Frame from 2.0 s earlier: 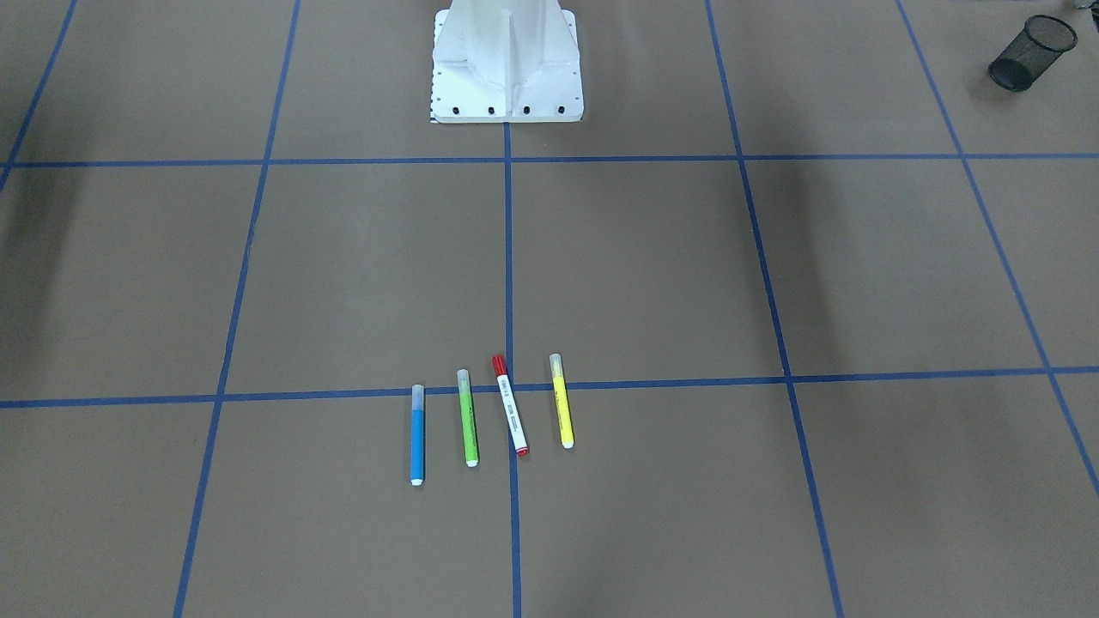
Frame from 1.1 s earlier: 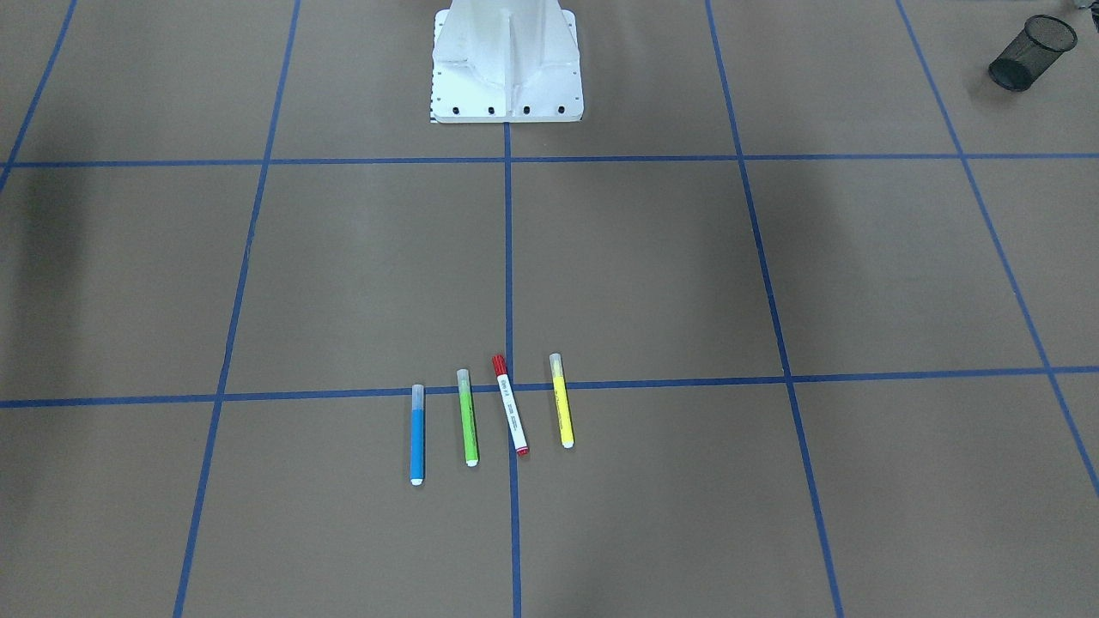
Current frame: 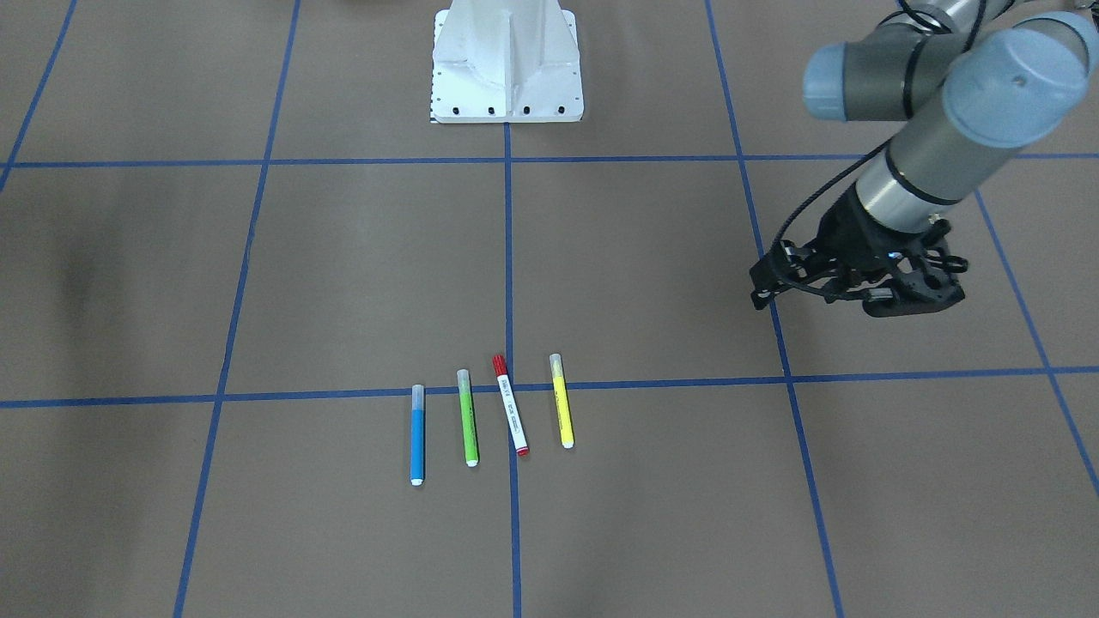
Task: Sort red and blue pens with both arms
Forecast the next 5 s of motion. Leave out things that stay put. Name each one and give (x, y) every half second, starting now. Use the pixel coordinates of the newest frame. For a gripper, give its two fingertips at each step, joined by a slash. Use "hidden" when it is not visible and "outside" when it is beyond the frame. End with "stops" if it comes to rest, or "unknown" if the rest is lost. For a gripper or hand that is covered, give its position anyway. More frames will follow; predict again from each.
right gripper: (814, 288)/(845, 288) (695, 305)/(726, 305) (576, 322)/(607, 322) (518, 336)/(549, 336) (509, 348)/(540, 348) (499, 357)/(530, 357) (492, 361)/(522, 359) (488, 362)/(517, 360) stops

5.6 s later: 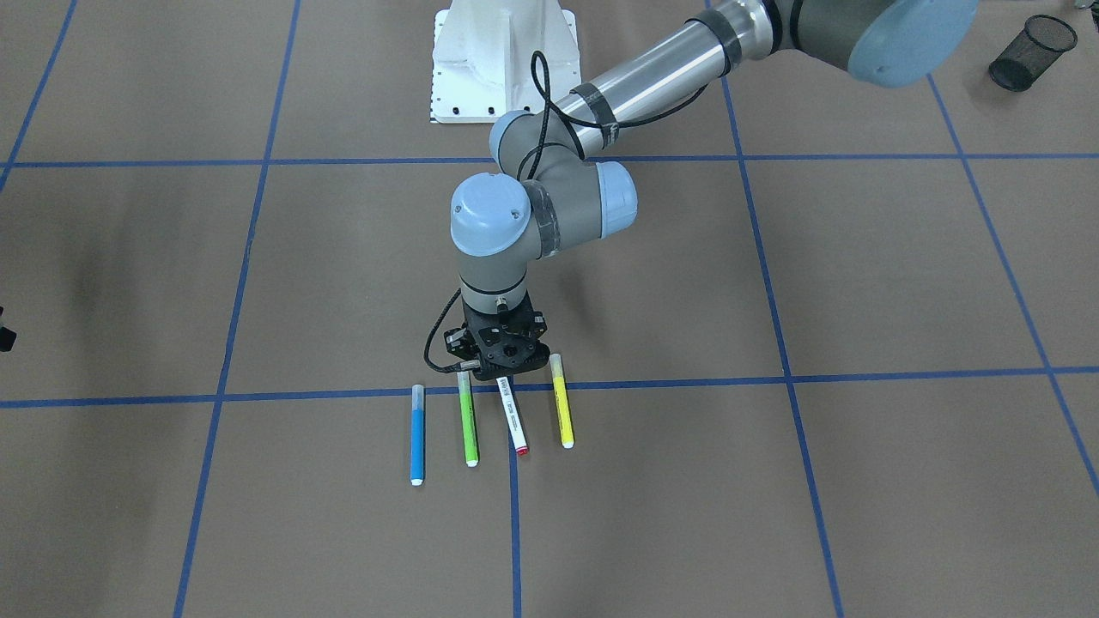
red-capped white marker: (510, 407) (530, 394) (560, 379) (678, 337) (796, 296) (905, 274) (1014, 253) (1097, 237) hidden hidden hidden
right gripper: (493, 364)/(507, 362) (514, 349)/(527, 348) (545, 332)/(558, 330) (662, 289)/(675, 288) (779, 246)/(793, 245) outside outside outside outside outside outside

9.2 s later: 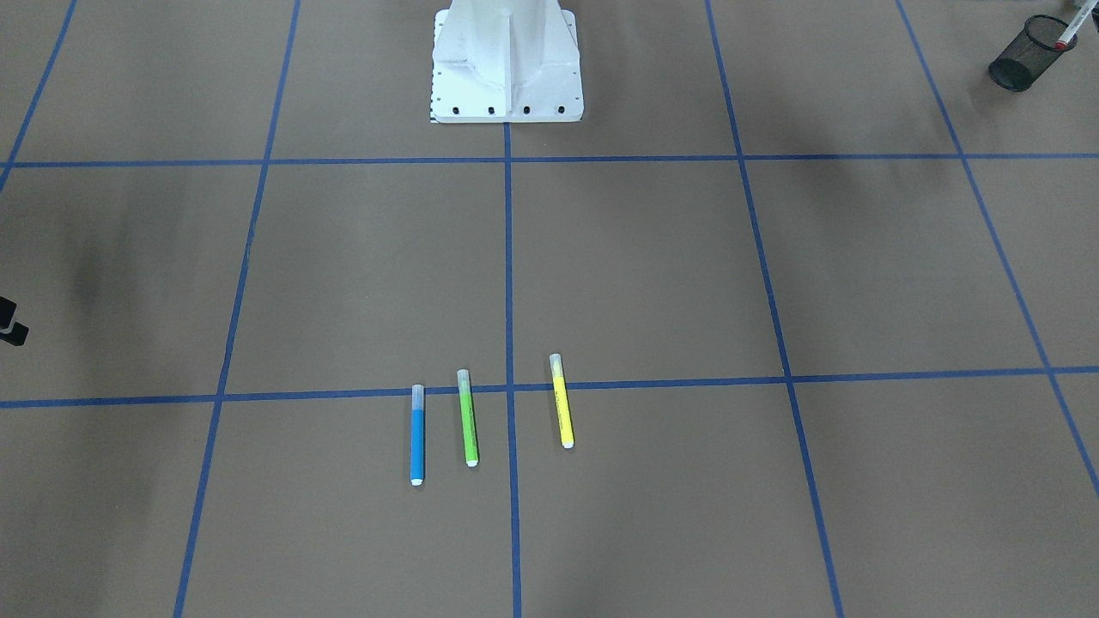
red-capped white marker: (1084, 12) (1079, 9) (1075, 7) (1066, 13) (1049, 38) (1045, 42) stops

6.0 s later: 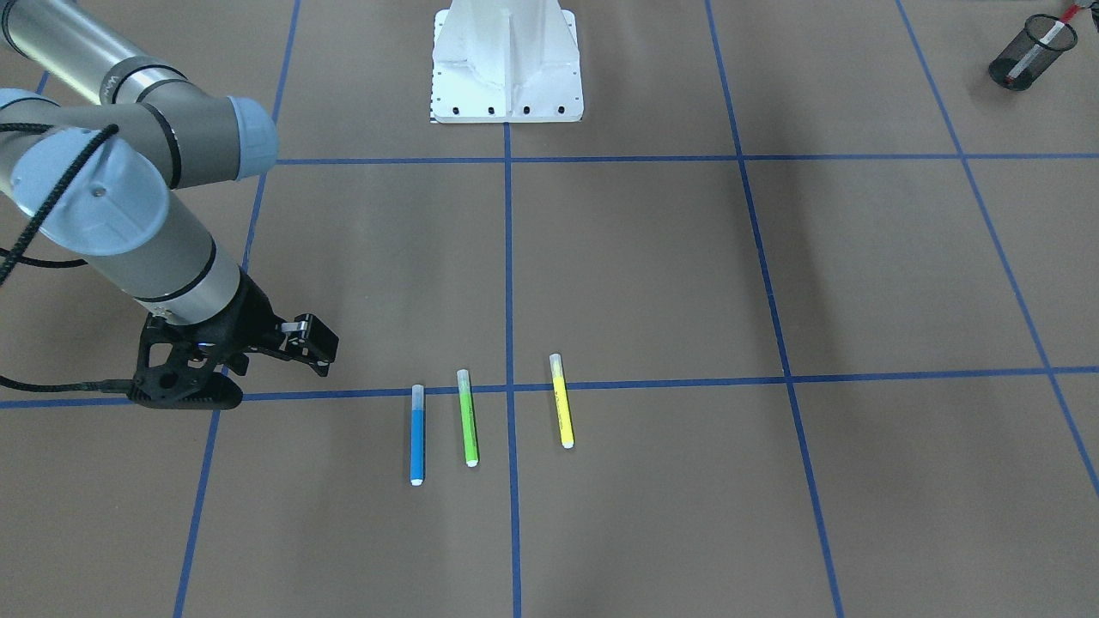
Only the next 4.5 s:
left gripper: (240, 348)/(271, 348) (293, 360)/(324, 360) (346, 372)/(377, 372) (375, 380)/(405, 380) (384, 385)/(415, 385) (394, 389)/(424, 389) (400, 392)/(428, 392) (403, 392)/(428, 392) stops

